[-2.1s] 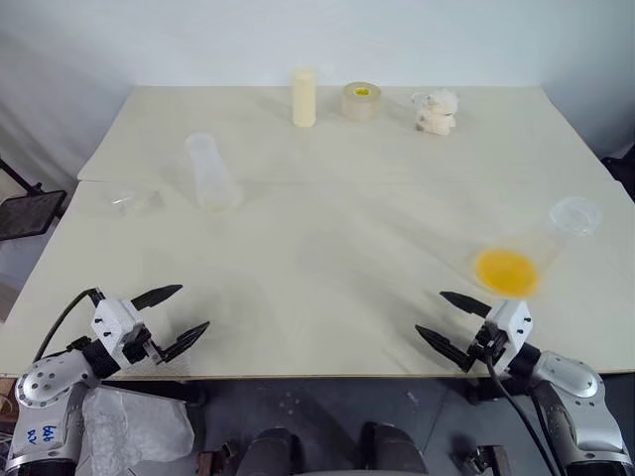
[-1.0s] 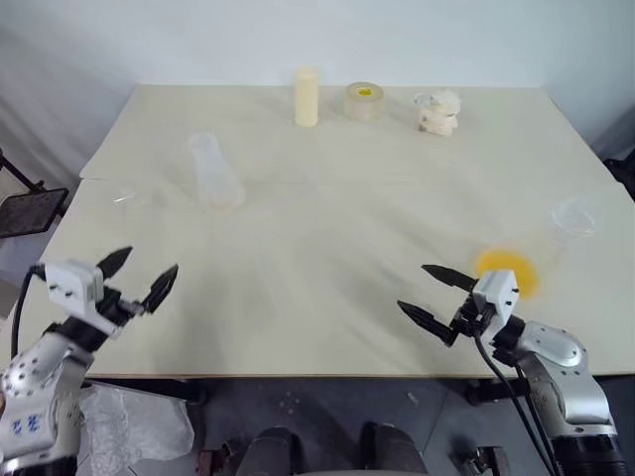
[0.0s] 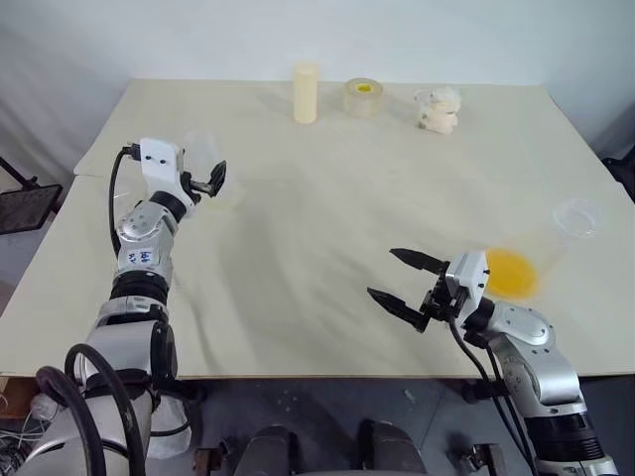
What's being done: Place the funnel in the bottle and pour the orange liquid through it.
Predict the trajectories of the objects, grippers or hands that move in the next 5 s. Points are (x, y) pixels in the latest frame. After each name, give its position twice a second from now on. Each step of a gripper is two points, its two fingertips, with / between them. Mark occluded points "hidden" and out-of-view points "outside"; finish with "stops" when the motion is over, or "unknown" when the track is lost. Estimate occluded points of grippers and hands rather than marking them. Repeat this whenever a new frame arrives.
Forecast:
small frosted plastic flask: (213, 176) (245, 185) (284, 197) (318, 223) (334, 249) (343, 263) stops
left gripper: (182, 152)/(224, 161) (223, 155)/(256, 170) (272, 164)/(292, 184) (311, 191)/(328, 219) (331, 211)/(351, 248) (337, 227)/(355, 268) (269, 237)/(291, 271) (164, 246)/(202, 267) (79, 247)/(129, 256) (78, 217)/(127, 220) (98, 190)/(139, 191)
right gripper: (366, 288)/(389, 250) (377, 291)/(398, 251) (391, 295)/(409, 253) (399, 304)/(415, 259) (398, 299)/(416, 255) (398, 297)/(417, 253) (401, 295)/(418, 251) (404, 293)/(421, 249) (407, 291)/(423, 246) (406, 288)/(422, 242) (405, 285)/(422, 240)

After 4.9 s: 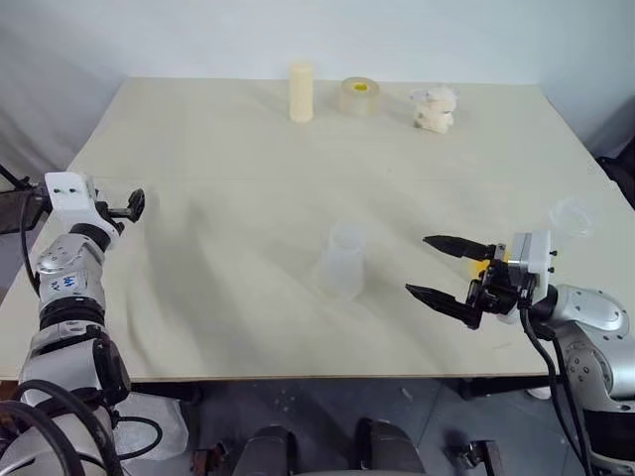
clear plastic funnel: (131, 198) (131, 198) (129, 198) (197, 217) (214, 226) (214, 226) (214, 226) (215, 224) (216, 222) (224, 203) (294, 191)
left gripper: (94, 187)/(141, 189) (112, 200)/(130, 198) (115, 199)/(121, 198) (180, 172)/(184, 175) (275, 157)/(278, 162) (203, 173)/(213, 183) (151, 207)/(182, 224) (173, 205)/(195, 219) (197, 208)/(209, 217) (224, 201)/(227, 206) (287, 191)/(288, 197)
right gripper: (405, 285)/(422, 239) (405, 289)/(423, 244) (402, 287)/(420, 240) (399, 285)/(417, 239) (406, 302)/(422, 258) (405, 314)/(422, 269) (405, 307)/(423, 262) (406, 305)/(425, 260) (405, 301)/(426, 256) (404, 299)/(426, 254) (399, 301)/(421, 257)

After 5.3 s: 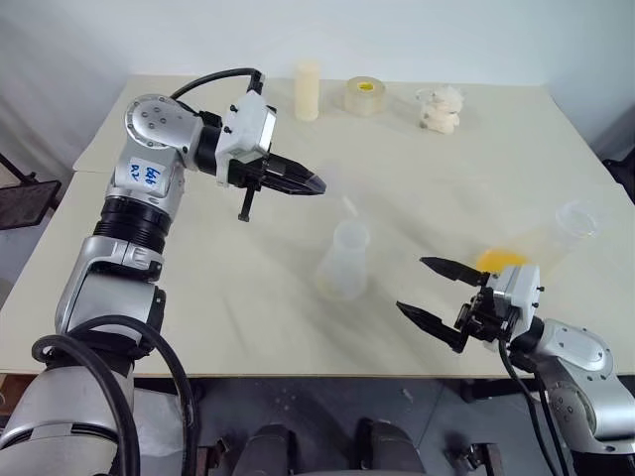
clear plastic funnel: (335, 183) (344, 204) (350, 223) (350, 227) (350, 227) (350, 227) (350, 227) (350, 227) (346, 228) stops
large clear conical flask: (534, 249) (534, 249) (534, 249) (534, 249) (534, 249) (534, 249) (534, 249) (532, 245) (523, 228) (491, 210) (433, 183)
left gripper: (324, 184)/(324, 191) (339, 201)/(332, 215) (349, 215)/(335, 236) (342, 166)/(320, 222) (301, 194)/(296, 245) (282, 226)/(285, 269) (279, 229)/(284, 273) (275, 231)/(284, 276) (274, 227)/(283, 271) (269, 223)/(277, 267) (261, 220)/(269, 264)
right gripper: (396, 302)/(419, 259) (394, 302)/(421, 260) (392, 299)/(421, 259) (400, 298)/(430, 259) (446, 300)/(486, 267) (498, 293)/(550, 274) (523, 263)/(581, 256) (528, 227)/(588, 226) (519, 199)/(581, 203) (474, 186)/(525, 175) (388, 197)/(407, 149)

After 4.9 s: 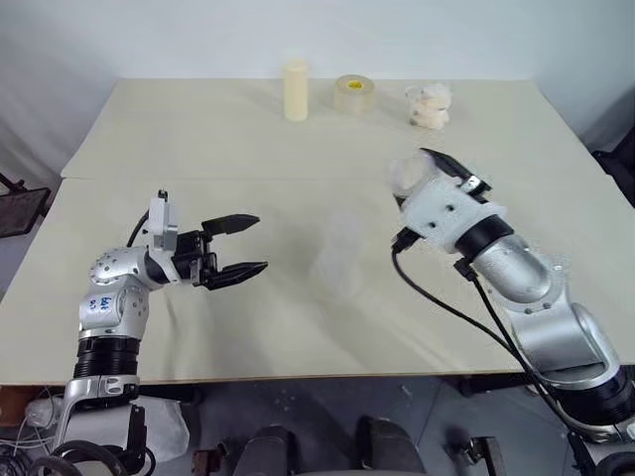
large clear conical flask: (437, 192) (424, 161) (423, 151) (424, 142) (421, 140) (418, 135) (416, 130) (416, 126) (415, 122) (417, 123) (419, 129)
left gripper: (260, 219)/(268, 264) (263, 223)/(271, 267) (266, 223)/(274, 267) (269, 221)/(277, 264) (271, 220)/(278, 264) (270, 219)/(277, 263) (270, 217)/(277, 260) (271, 215)/(277, 258) stops
right gripper: (394, 193)/(420, 149) (374, 207)/(377, 154) (373, 208)/(368, 159) (373, 206)/(365, 157) (373, 206)/(363, 160) (370, 205)/(358, 161) (369, 203)/(355, 161) (368, 201)/(353, 162) (367, 198)/(352, 163) (369, 200)/(355, 160) (370, 204)/(359, 161)

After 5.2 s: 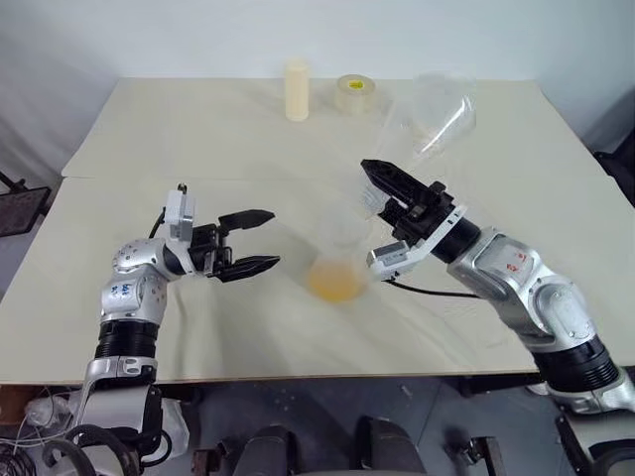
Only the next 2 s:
large clear conical flask: (420, 132) (471, 187) (486, 211) (487, 219) (487, 224)
left gripper: (275, 215)/(281, 258) (277, 211)/(285, 253) (275, 211)/(286, 248) stops
right gripper: (371, 206)/(360, 162) (452, 168)/(498, 162) (483, 159)/(540, 160) (485, 152)/(540, 149) (484, 131)/(540, 117)

